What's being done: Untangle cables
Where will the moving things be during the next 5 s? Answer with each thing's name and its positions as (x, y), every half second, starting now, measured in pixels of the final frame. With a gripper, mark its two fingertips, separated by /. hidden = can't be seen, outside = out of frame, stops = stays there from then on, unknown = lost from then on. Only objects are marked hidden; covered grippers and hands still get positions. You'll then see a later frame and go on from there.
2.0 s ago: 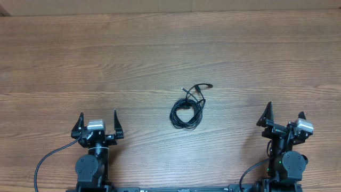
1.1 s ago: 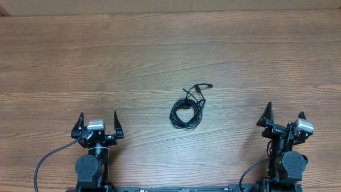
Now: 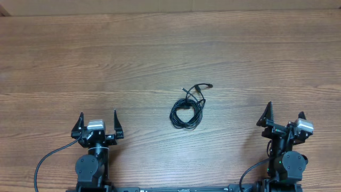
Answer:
robot's left gripper: (84, 114)/(114, 111) (84, 114)/(114, 111) (86, 112)/(116, 111) (93, 105)/(126, 111) (63, 141)/(103, 145) (97, 147)/(129, 162) (90, 145)/(119, 145) (97, 129)/(121, 128) (102, 128)/(131, 135) (104, 128)/(133, 137) (106, 128)/(134, 138)
robot's right gripper: (270, 104)/(299, 112) (270, 104)/(299, 112) (273, 103)/(302, 112) (255, 104)/(287, 98) (259, 120)/(292, 112) (257, 145)/(287, 137) (256, 145)/(286, 135) (248, 119)/(273, 120) (230, 107)/(249, 115) (182, 108)/(203, 108) (183, 105)/(205, 103)

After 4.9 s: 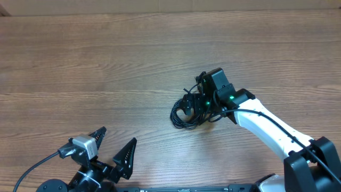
black cable bundle: (188, 109) (188, 109) (188, 109) (187, 108) (183, 87) (169, 93) (161, 110) (165, 112) (168, 109) stops
robot's left gripper: (106, 128)/(134, 138) (106, 129)/(134, 139) (106, 129)/(134, 138) (105, 128)/(134, 138) (107, 128)/(135, 139) (103, 125)/(131, 132) (105, 123)/(133, 130) (116, 129)/(130, 126) (139, 124)/(147, 118) (151, 120)/(161, 122) (145, 117)/(160, 126)
robot's right gripper: (182, 106)/(204, 104) (189, 112)/(212, 110) (190, 104)/(210, 107) (199, 112)/(199, 112) (193, 76)/(193, 76) (182, 92)/(182, 92) (170, 114)/(170, 114) (177, 105)/(177, 105) (179, 102)/(179, 102) stops

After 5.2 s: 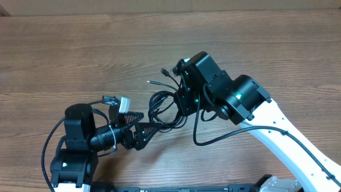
black cable bundle: (168, 107) (163, 108) (163, 106) (165, 105) (164, 104) (164, 103) (167, 103) (167, 99) (155, 100) (146, 111) (142, 114)
robot's left gripper: (143, 115)/(160, 125) (145, 115)/(147, 116) (146, 114)/(146, 114) (148, 111)/(148, 111) (147, 103)/(147, 103) (146, 101)/(146, 101) (144, 104)/(147, 107) (137, 105)/(149, 113) (124, 111)/(139, 115) (121, 112)/(135, 115) (128, 112)/(128, 112)
robot's right gripper: (177, 100)/(177, 100) (170, 103)/(171, 102) (173, 100)/(173, 100) (177, 97)/(177, 97) (176, 98)/(176, 98) (183, 97)/(183, 97) (180, 94)/(180, 94) (172, 92)/(172, 91) (160, 92)/(160, 92) (151, 102)/(151, 102) (148, 106)/(148, 106)

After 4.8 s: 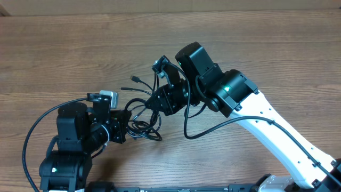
black cable bundle: (143, 114) (141, 115) (141, 107) (136, 102) (132, 96) (133, 91) (134, 93) (135, 96) (144, 90) (150, 89) (141, 115)
robot's left gripper: (128, 112)/(129, 113) (128, 113)/(128, 113) (131, 106)/(131, 106) (119, 103)/(120, 103) (117, 93)/(117, 93) (118, 84)/(118, 84) (113, 99)/(113, 99) (115, 102)/(115, 102) (116, 105)/(116, 104) (115, 105)/(116, 105) (125, 94)/(125, 94)
robot's right gripper: (149, 105)/(149, 105) (146, 111)/(168, 99) (162, 118)/(181, 104) (160, 121)/(172, 100) (151, 119)/(156, 96) (152, 108)/(152, 108) (152, 96)/(152, 96) (153, 80)/(153, 80) (176, 59)/(176, 59) (197, 58)/(199, 58) (187, 64)/(215, 62)

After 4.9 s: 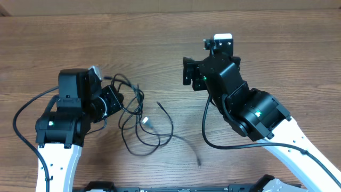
black cable bundle: (140, 116) (148, 109) (157, 104) (160, 103) (157, 102) (154, 100) (155, 95) (155, 93) (155, 93) (155, 94) (163, 96)
robot's left gripper: (122, 96)/(122, 96) (132, 92)/(133, 92) (142, 85)/(143, 85) (152, 84)/(152, 84) (142, 85)/(142, 85) (139, 80)/(139, 80) (140, 75)/(140, 75) (144, 75)/(144, 75) (145, 73)/(145, 73) (140, 83)/(141, 83) (140, 84)/(140, 84)
robot's right gripper: (188, 62)/(218, 60) (188, 76)/(206, 79) (174, 82)/(189, 88) (167, 86)/(178, 91) (166, 83)/(178, 88) (166, 84)/(177, 91) (158, 84)/(168, 92) (159, 85)/(167, 91) (165, 87)/(165, 88) (168, 85)/(168, 85) (163, 75)/(163, 75)

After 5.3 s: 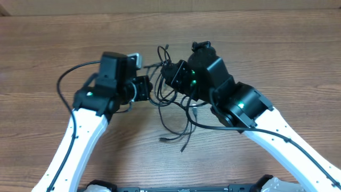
black cable bundle: (169, 98) (175, 108) (174, 108) (170, 106) (169, 105) (168, 104) (166, 101) (164, 100) (163, 92) (169, 85) (171, 102)
robot's left gripper: (152, 86)/(152, 86) (156, 91)/(157, 91) (155, 93)/(155, 93) (150, 89)/(150, 89) (151, 88)/(151, 88) (151, 83)/(151, 83) (147, 87)/(147, 87) (148, 85)/(148, 85) (143, 83)/(143, 83) (148, 82)/(148, 81) (147, 94)/(147, 94)
robot's right gripper: (165, 72)/(165, 72) (180, 62)/(180, 62) (182, 76)/(206, 88) (177, 83)/(198, 92) (173, 91)/(187, 97) (172, 99)/(172, 99) (170, 96)/(170, 96) (164, 94)/(164, 94) (166, 83)/(166, 83) (181, 71)/(181, 71) (205, 55)/(205, 55)

